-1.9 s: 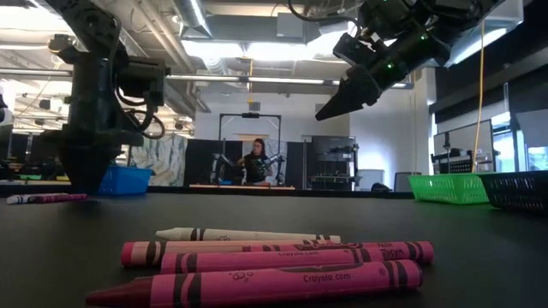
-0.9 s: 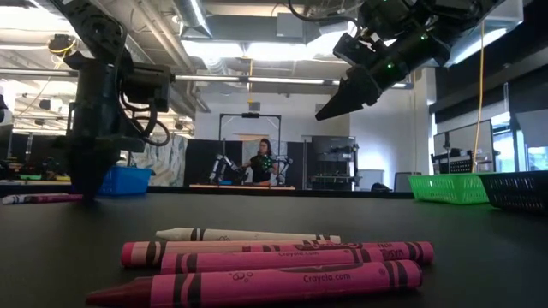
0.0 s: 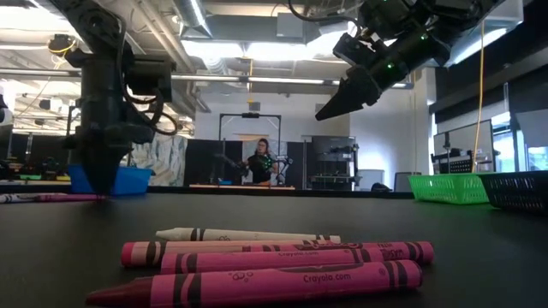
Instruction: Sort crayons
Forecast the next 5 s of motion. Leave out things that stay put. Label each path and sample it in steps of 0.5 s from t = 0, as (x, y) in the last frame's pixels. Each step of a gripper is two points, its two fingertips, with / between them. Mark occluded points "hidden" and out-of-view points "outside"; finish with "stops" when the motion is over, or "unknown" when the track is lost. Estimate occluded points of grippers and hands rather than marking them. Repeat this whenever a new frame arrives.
magenta crayon: (73, 198) (74, 198) (74, 198) (75, 198) (76, 198) (83, 193) (110, 168) (122, 134) (122, 137) (114, 153) hidden
white crayon: (19, 198) (19, 198) (19, 198) (19, 198) (19, 198) (23, 198) (41, 198) (45, 198) stops
white crayon: (17, 198) (17, 198) (17, 198) (17, 198) (17, 198) (22, 198) (43, 198) (46, 198) stops
left gripper: (102, 197)/(105, 195) (112, 187)/(116, 186) (102, 181)/(107, 180) (84, 192)/(89, 190) (83, 198)/(88, 195) (90, 197)/(93, 195) (118, 172)/(122, 169) (128, 137)/(131, 135) (123, 139)/(127, 138) (117, 154)/(121, 152) (118, 155)/(127, 155)

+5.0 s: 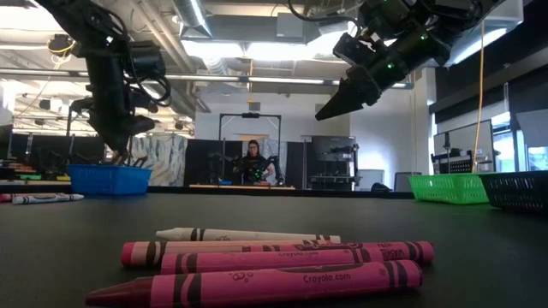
light pink crayon: (30, 198) (30, 198) (30, 198) (30, 198) (42, 188) (57, 176) (72, 164) (153, 127) (233, 90) (266, 77) (272, 69)
left gripper: (118, 155)/(127, 155) (118, 157)/(123, 156) (82, 172)/(90, 171) (49, 192)/(56, 190) (53, 188)/(59, 185) (67, 177)/(72, 175) (81, 167)/(84, 165) (160, 125)/(161, 123) (239, 84)/(239, 80) (272, 70)/(270, 67) (276, 63)/(275, 59)
right gripper: (318, 121)/(315, 116) (318, 121)/(315, 116) (317, 120)/(315, 116) (315, 118)/(313, 113) (315, 117)/(312, 113) (315, 117)/(312, 112) (314, 116)/(312, 112) (297, 105)/(296, 100) (281, 95)/(281, 89) (266, 78)/(267, 73) (264, 74)/(265, 70)

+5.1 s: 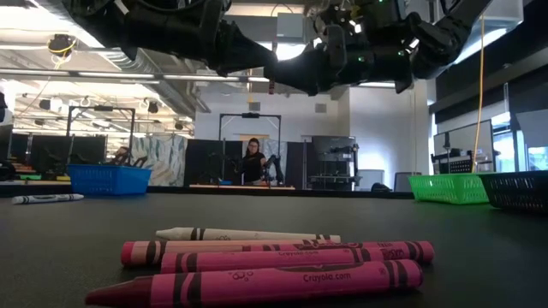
light pink crayon: (273, 68) (344, 81) (414, 94) (481, 113) (512, 137) hidden hidden hidden hidden hidden hidden
left gripper: (277, 62)/(275, 57) (270, 76)/(269, 73) (264, 91)/(263, 88) (259, 103)/(258, 100) (259, 103)/(258, 100) (259, 103)/(258, 100) (260, 102)/(258, 99) (260, 101)/(259, 98) (261, 99)/(260, 96) (246, 103)/(247, 99) (136, 145)/(140, 142)
right gripper: (264, 74)/(265, 70) (340, 88)/(339, 84) (417, 101)/(414, 98) (488, 121)/(485, 118) (530, 162)/(526, 160) (546, 177)/(540, 175) (544, 166)/(537, 164) (538, 164)/(531, 163) (533, 162)/(525, 163) (372, 132)/(368, 129) (307, 84)/(306, 80)

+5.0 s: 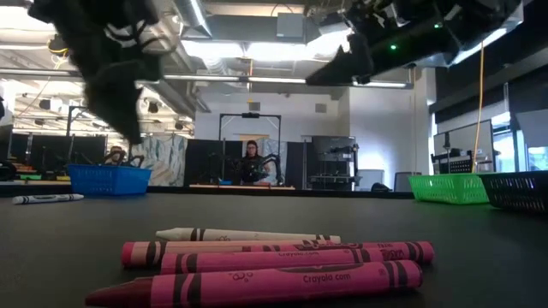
white crayon: (46, 198) (46, 198) (46, 198) (46, 198) (66, 201) (91, 202) (99, 203) (101, 203) (103, 202) (141, 170) (201, 117)
white crayon: (48, 198) (48, 198) (48, 198) (48, 198) (115, 202) (175, 206) (221, 208) (253, 209) (263, 210) stops
left gripper: (136, 145)/(140, 142) (81, 171)/(88, 169) (60, 189)/(68, 186) (51, 194)/(60, 192) (62, 194)/(70, 191) (88, 197)/(96, 193) (101, 204)/(107, 199) (107, 206)/(112, 201) (107, 207)/(112, 203) (145, 174)/(147, 170) (206, 119)/(206, 115)
right gripper: (307, 84)/(306, 80) (297, 92)/(295, 89) (298, 95)/(296, 91) (298, 95)/(296, 91) (298, 95)/(296, 91) (298, 95)/(296, 91) (298, 95)/(296, 91) (298, 96)/(296, 92) (298, 97)/(297, 93) (293, 91)/(292, 86) (284, 79)/(284, 74)

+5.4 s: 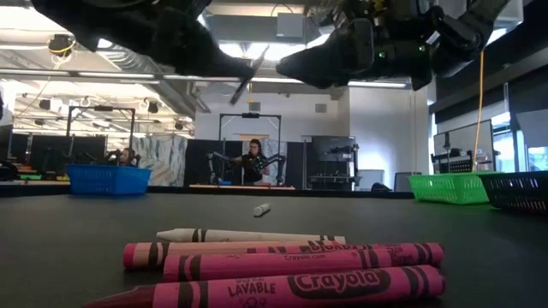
white crayon: (250, 75) (265, 68) (289, 61) (314, 53) (350, 70) (400, 123) (434, 161) (429, 171) (438, 173) hidden hidden
left gripper: (254, 74)/(253, 70) (271, 64)/(270, 61) (269, 81)/(267, 78) (263, 104)/(260, 101) (256, 119)/(253, 117) (250, 124)/(249, 121) stops
right gripper: (277, 70)/(277, 65) (274, 49)/(275, 44) (288, 49)/(288, 45) (305, 54)/(304, 50) (336, 75)/(335, 72) (390, 118)/(388, 116) (420, 154)/(416, 152) (415, 164)/(410, 162) (415, 162)/(409, 161) (375, 146)/(369, 143) (323, 101)/(320, 97)

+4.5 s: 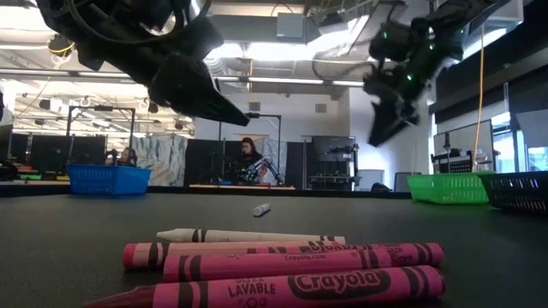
white crayon: (262, 210) (262, 210) (262, 210) (262, 210) (262, 210) (256, 209) (269, 193) (282, 178) (319, 148) (378, 138) (426, 158)
left gripper: (248, 124)/(248, 121) (247, 126)/(247, 122) (226, 135)/(230, 131) (205, 123)/(211, 118) (191, 110)/(196, 104) (191, 110)/(196, 104) (192, 108)/(197, 103) (193, 107)/(198, 102) (200, 119)/(205, 114) (209, 136)/(214, 130) (211, 139)/(216, 133)
right gripper: (375, 146)/(369, 143) (323, 101)/(320, 97) (289, 142)/(285, 137) (254, 167)/(247, 163) (273, 210)/(253, 204) (264, 214)/(251, 204) (277, 198)/(267, 191) (289, 183)/(283, 178) (323, 149)/(319, 146) (381, 139)/(377, 137) (428, 159)/(424, 157)

